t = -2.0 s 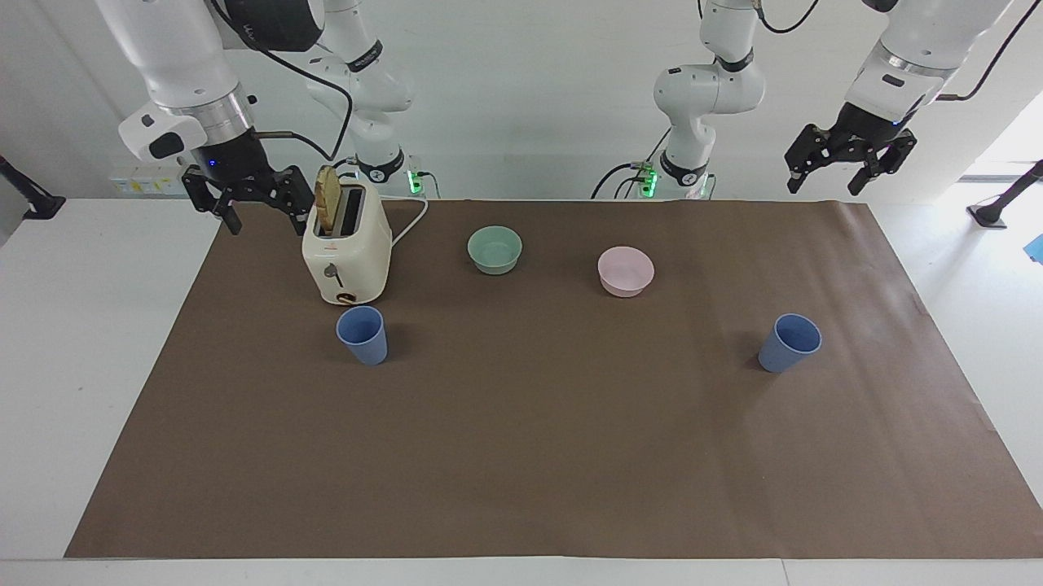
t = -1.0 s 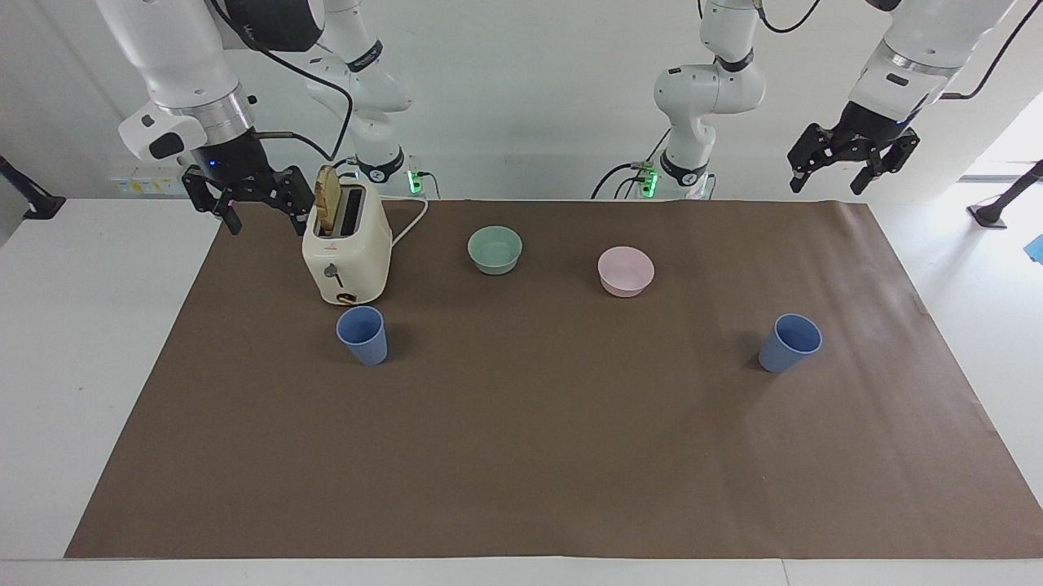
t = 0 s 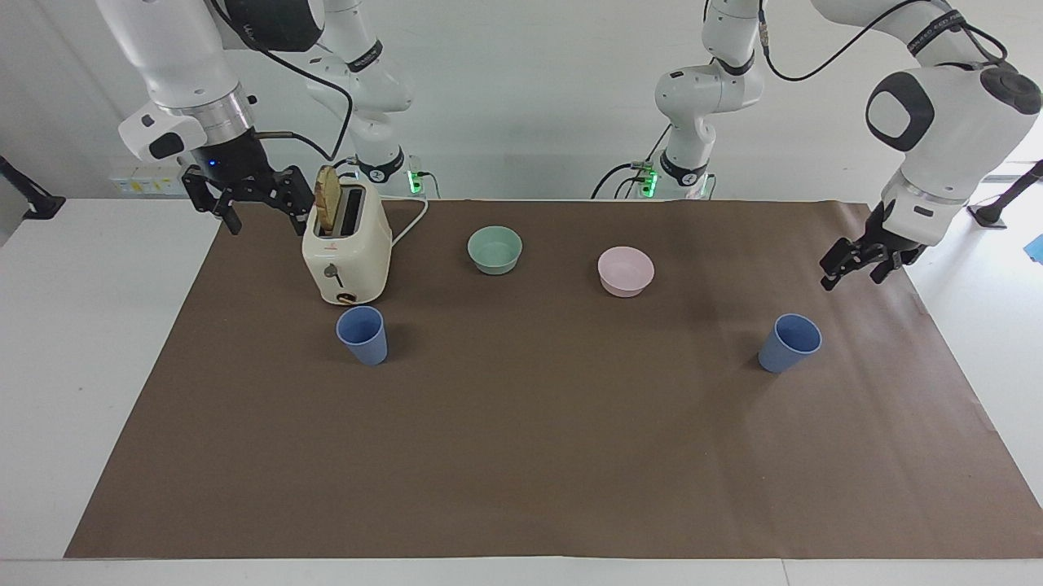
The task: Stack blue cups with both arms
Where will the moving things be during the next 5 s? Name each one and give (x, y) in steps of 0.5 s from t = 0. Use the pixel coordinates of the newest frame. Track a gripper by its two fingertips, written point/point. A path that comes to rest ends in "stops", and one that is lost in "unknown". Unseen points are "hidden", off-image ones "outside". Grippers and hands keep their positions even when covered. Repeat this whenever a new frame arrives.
blue cup: (789, 342) (789, 342) (789, 342) (789, 342) (803, 343) (734, 336) (620, 326) (575, 337) (566, 345) stops
robot's left gripper: (830, 287)/(876, 280) (815, 329)/(854, 320) (800, 333)/(836, 323) (802, 335)/(822, 329) (826, 337)/(828, 337) (755, 325)/(756, 325) (629, 314)/(630, 313) (594, 333)/(596, 332) (585, 340)/(587, 339) (585, 342)/(587, 342) (576, 345)/(606, 337)

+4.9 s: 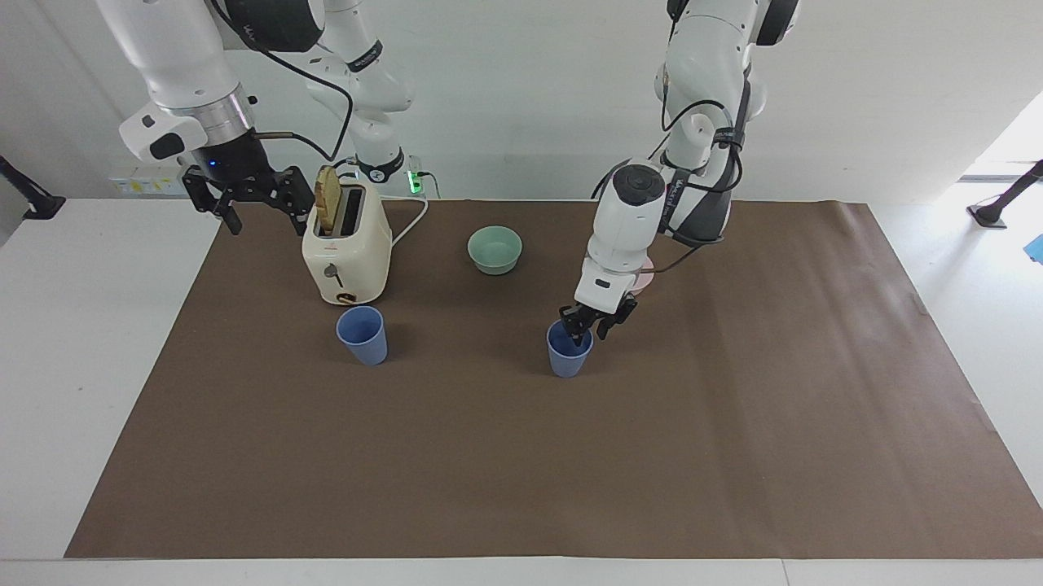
blue cup: (363, 334) (363, 334) (363, 334) (363, 334) (363, 334) (363, 334) (363, 334) (376, 335) (416, 330) (489, 318) (550, 305)
robot's left gripper: (579, 345)/(599, 339) (624, 334)/(666, 321) (733, 282)/(784, 278) (775, 243)/(832, 246) (790, 196)/(849, 199) stops
robot's right gripper: (240, 230)/(300, 232) (248, 244)/(307, 245) (271, 289)/(325, 288) (298, 327)/(349, 325) (310, 329)/(357, 328) (315, 332)/(362, 330) (330, 337)/(357, 336) (355, 337)/(357, 337) (395, 327)/(397, 327) (462, 314)/(465, 314) (525, 302)/(527, 302)

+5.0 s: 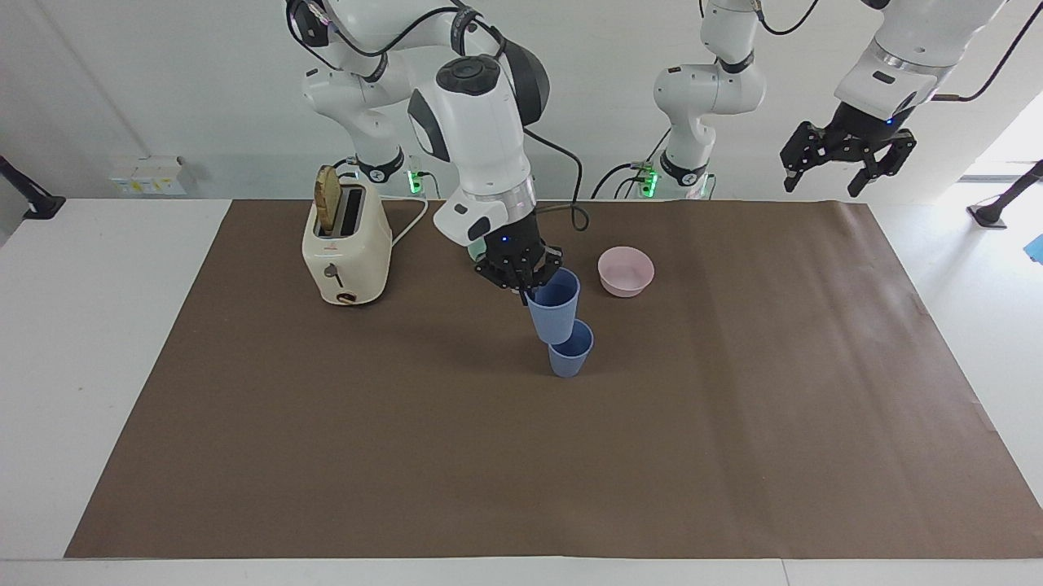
blue cup: (552, 304) (571, 308) (574, 317) (572, 323) (570, 326) (570, 333) stops
robot's right gripper: (527, 302)/(529, 302) (552, 306)/(554, 306) (550, 314)/(552, 314) (549, 321)/(551, 321) (547, 324)/(549, 324) (548, 332)/(550, 331) (538, 333)/(557, 332) (515, 333)/(564, 331) (445, 316)/(499, 318) (372, 278)/(429, 279) (310, 231)/(372, 229)

